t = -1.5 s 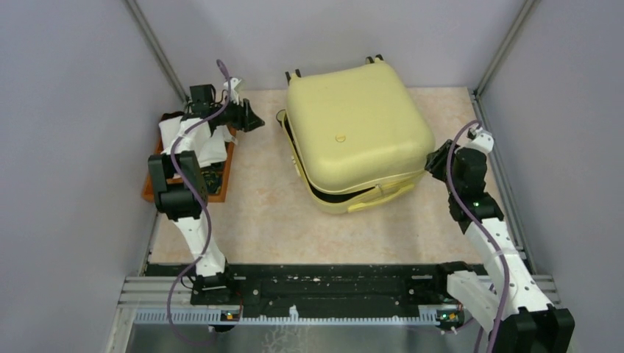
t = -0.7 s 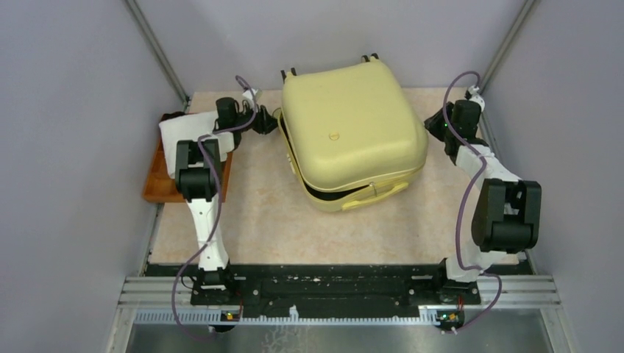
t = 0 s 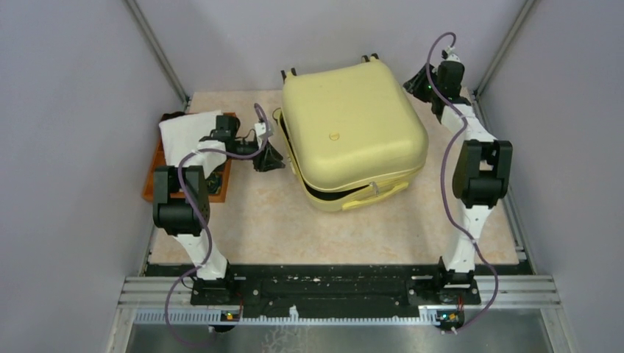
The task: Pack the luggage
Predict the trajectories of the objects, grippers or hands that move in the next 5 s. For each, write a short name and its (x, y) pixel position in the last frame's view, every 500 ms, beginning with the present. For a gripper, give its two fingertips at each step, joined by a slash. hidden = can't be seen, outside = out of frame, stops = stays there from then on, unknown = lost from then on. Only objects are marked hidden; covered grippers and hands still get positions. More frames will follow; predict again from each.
pale yellow hard-shell suitcase: (351, 135) (343, 136) (335, 137) stops
robot's left gripper: (284, 159)/(286, 165) (302, 190)/(303, 197) (269, 154)/(271, 177) (229, 110)/(235, 135) (247, 87)/(251, 113) (255, 94)/(257, 111) stops
robot's right gripper: (402, 86)/(409, 89) (379, 82)/(384, 84) (374, 79)/(388, 83) (393, 140)/(419, 141) (389, 180)/(415, 176) (380, 190)/(402, 182) (375, 188)/(391, 178) (376, 187)/(385, 180) (376, 185)/(384, 179) (379, 183)/(379, 183) (378, 187)/(378, 186)

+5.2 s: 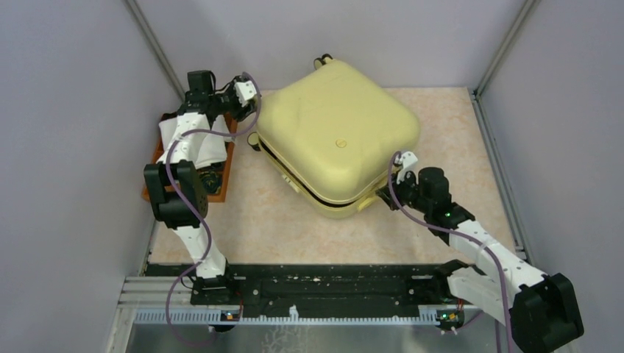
pale yellow hard-shell suitcase: (337, 137) (340, 137) (343, 138) (344, 139) (340, 136) (332, 131) (332, 130) (331, 129) stops
robot's left gripper: (251, 94)/(258, 109) (254, 100)/(261, 115) (258, 104)/(265, 118) (258, 111)/(265, 126) (255, 128)/(261, 143) (252, 141)/(259, 156) (251, 136)/(259, 150) (250, 133)/(258, 148) stops
robot's right gripper: (376, 191)/(376, 191) (359, 210)/(360, 210) (342, 220)/(350, 215) (391, 199)/(402, 203) (399, 170)/(410, 175) (404, 138)/(429, 147) (396, 184)/(415, 188) (383, 187)/(398, 185) (376, 187)/(389, 182) (381, 181)/(388, 177) (382, 179)/(382, 179)

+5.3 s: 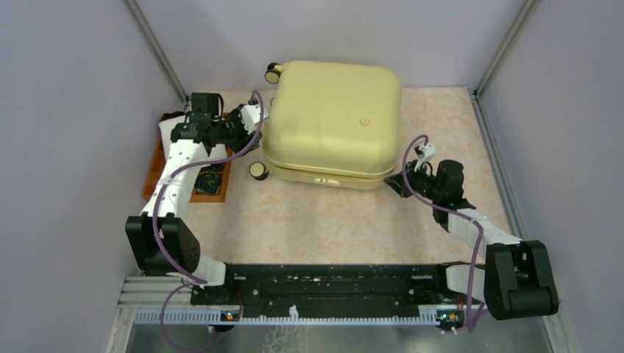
robot's right gripper: (385, 178)/(385, 178) (388, 181)/(388, 181) (388, 176)/(400, 174) (382, 174)/(388, 172) (383, 172)/(386, 171) (379, 172)/(385, 169) (378, 171)/(384, 168) (383, 166)/(384, 165) stops

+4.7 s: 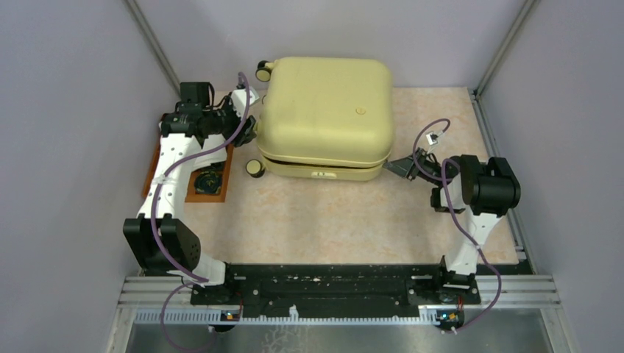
robot's left gripper: (246, 122)/(256, 135) (246, 122)/(256, 135) (246, 121)/(256, 134) (247, 122)/(257, 135) (246, 122)/(256, 134) (246, 132)/(257, 143) (256, 132)/(267, 143) (254, 129)/(266, 140) stops
robot's right gripper: (383, 164)/(385, 164) (383, 164)/(384, 164) (383, 162)/(383, 162) (384, 164)/(384, 164) (381, 164)/(381, 164) (374, 177)/(375, 177) (358, 189)/(358, 189) (386, 179)/(405, 176) (385, 173)/(399, 168) (389, 168)/(394, 166) (394, 165)/(395, 165)

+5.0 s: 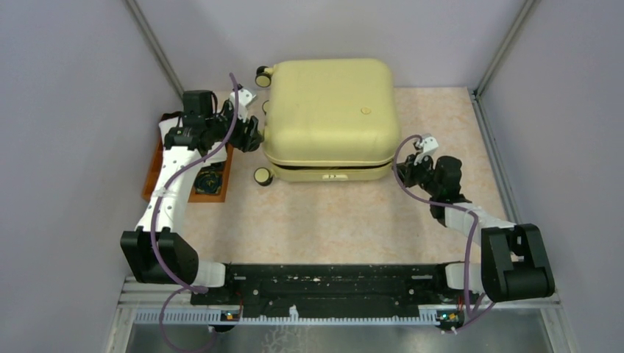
robot's right gripper: (394, 165)/(395, 165) (388, 175)/(389, 175) (387, 175)/(400, 171) (387, 172)/(395, 169) (387, 178)/(397, 175) (385, 175)/(392, 172) (389, 172)/(389, 172) (393, 175)/(394, 174) (386, 172)/(389, 171) (384, 171)/(388, 170) (380, 168)/(387, 167)

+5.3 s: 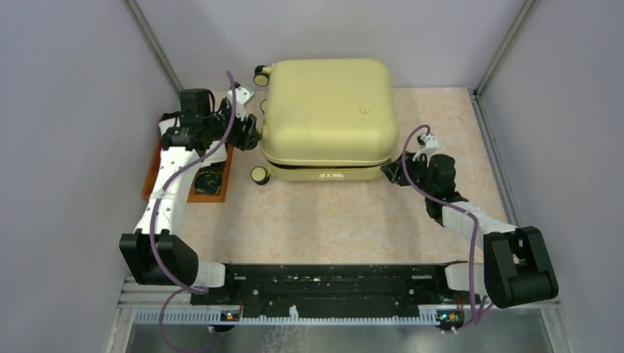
robot's right gripper: (382, 166)/(389, 166) (384, 164)/(387, 163) (388, 162)/(388, 162) (394, 161)/(408, 160) (383, 168)/(395, 164) (383, 161)/(388, 159) (387, 160)/(387, 160) (385, 160)/(388, 159) (384, 160)/(396, 156) (380, 160)/(385, 157) (374, 164)/(378, 161)

